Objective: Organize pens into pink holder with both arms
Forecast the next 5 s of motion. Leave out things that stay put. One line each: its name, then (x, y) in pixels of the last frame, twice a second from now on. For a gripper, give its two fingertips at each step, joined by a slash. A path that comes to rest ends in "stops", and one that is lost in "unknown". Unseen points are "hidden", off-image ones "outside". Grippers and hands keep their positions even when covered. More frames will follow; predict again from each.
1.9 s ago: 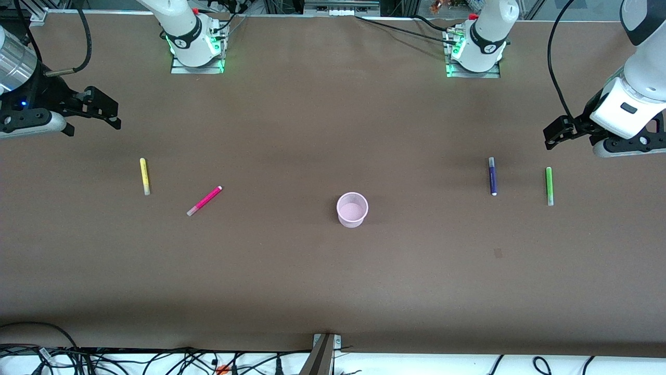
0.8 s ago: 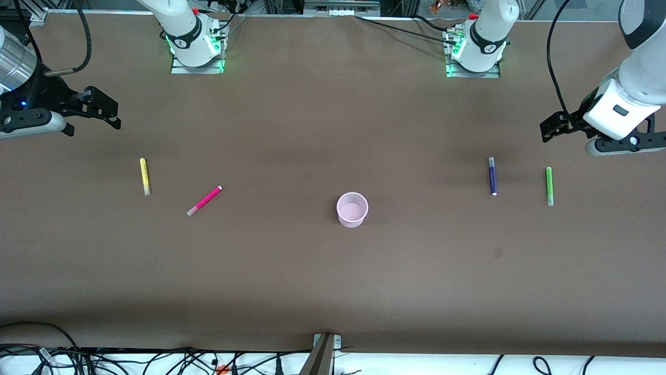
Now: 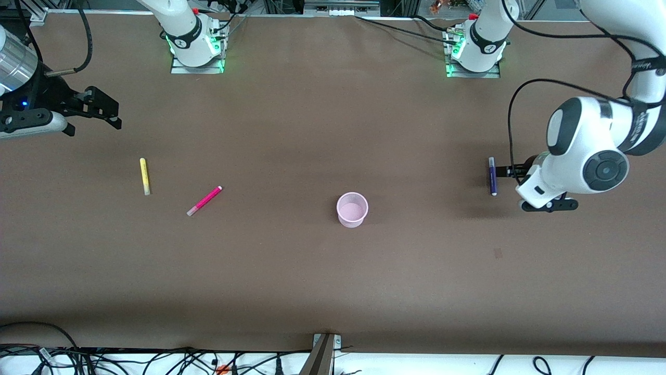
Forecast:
blue pen: (492, 176) (492, 176) (492, 176) (492, 176) (492, 174) (492, 173) (488, 174) (449, 184) (402, 207) (383, 207) (363, 207)
pink pen: (204, 201) (204, 201) (204, 201) (204, 201) (204, 201) (204, 201) (204, 201) (204, 201) (204, 201) (209, 194) (214, 187)
robot's left gripper: (501, 171)/(534, 169) (488, 184)/(517, 185) (486, 187)/(514, 189) (486, 187)/(507, 188) (491, 187)/(496, 187) (488, 186)/(494, 187) (483, 190)/(489, 191) (444, 194)/(448, 197) (398, 212)/(400, 218) (352, 213)/(353, 219) (341, 210)/(342, 216)
robot's right gripper: (75, 133)/(118, 127) (78, 132)/(120, 126) (77, 133)/(120, 126) (87, 141)/(128, 135) (105, 160)/(143, 155) (105, 162)/(143, 158) (162, 182)/(191, 188) (195, 182)/(218, 193) (204, 187)/(221, 197) (207, 192)/(213, 195) (209, 184)/(213, 186)

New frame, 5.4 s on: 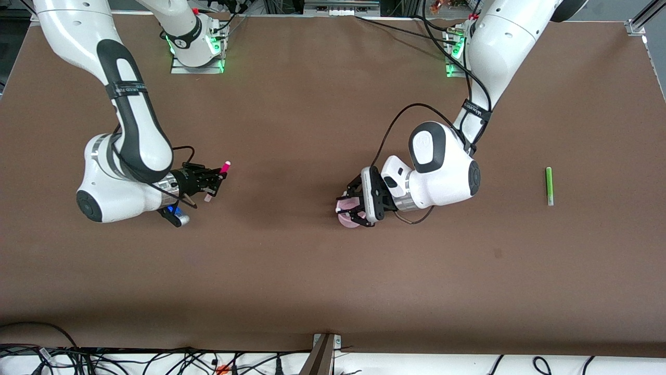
pink pen: (218, 181) (243, 173) (279, 172) (329, 183) (362, 194) (367, 201) (363, 205) (357, 209) stops
robot's left gripper: (338, 201)/(340, 212) (359, 189)/(361, 222) (441, 186)/(445, 218) (503, 183)/(519, 215) (550, 176)/(582, 204) (574, 147)/(619, 151) (561, 134)/(604, 135) stops
robot's right gripper: (220, 172)/(224, 175) (243, 166)/(246, 171) (288, 159)/(291, 164) (342, 177)/(343, 183) (375, 194)/(375, 200) (376, 198)/(376, 203) (372, 201)/(372, 206) (366, 198)/(368, 216) (340, 192)/(348, 222) (247, 174)/(262, 199) (159, 140)/(190, 148)

